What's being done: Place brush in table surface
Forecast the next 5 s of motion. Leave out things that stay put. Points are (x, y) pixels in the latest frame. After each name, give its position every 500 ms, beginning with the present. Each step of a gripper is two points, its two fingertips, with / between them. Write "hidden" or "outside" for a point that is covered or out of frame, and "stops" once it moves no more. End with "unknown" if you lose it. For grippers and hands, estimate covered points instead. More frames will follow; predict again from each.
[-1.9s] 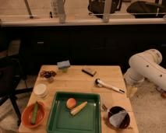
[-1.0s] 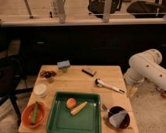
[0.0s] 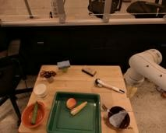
robot's right gripper: (129, 97)/(124, 78) (129, 97)/(124, 78) (120, 93)/(115, 74) (112, 87)/(112, 71) (110, 87)/(111, 72) (110, 87)/(111, 72) (109, 87)/(111, 73) (107, 89)/(110, 76) (106, 91)/(110, 79) (106, 91)/(110, 80) (106, 90)/(108, 83)

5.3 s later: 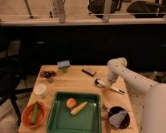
white dish brush with black head: (109, 86) (109, 86) (107, 81) (99, 78) (95, 78) (95, 78) (91, 77) (84, 77) (79, 80) (74, 83) (73, 84)
robot's right gripper: (107, 88)/(108, 85) (107, 86)/(107, 85) (105, 82)/(105, 81) (98, 80)/(98, 79) (94, 79)/(94, 78) (94, 79)/(94, 78) (89, 78)/(89, 77) (83, 78)/(83, 77) (78, 81)/(78, 80) (73, 84)/(73, 83) (71, 86)/(71, 85)

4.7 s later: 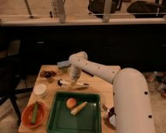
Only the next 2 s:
robot's right gripper: (71, 84)/(71, 84) (72, 86)/(72, 85) (73, 86)/(73, 84) (73, 90)/(72, 81) (73, 91)/(72, 79)

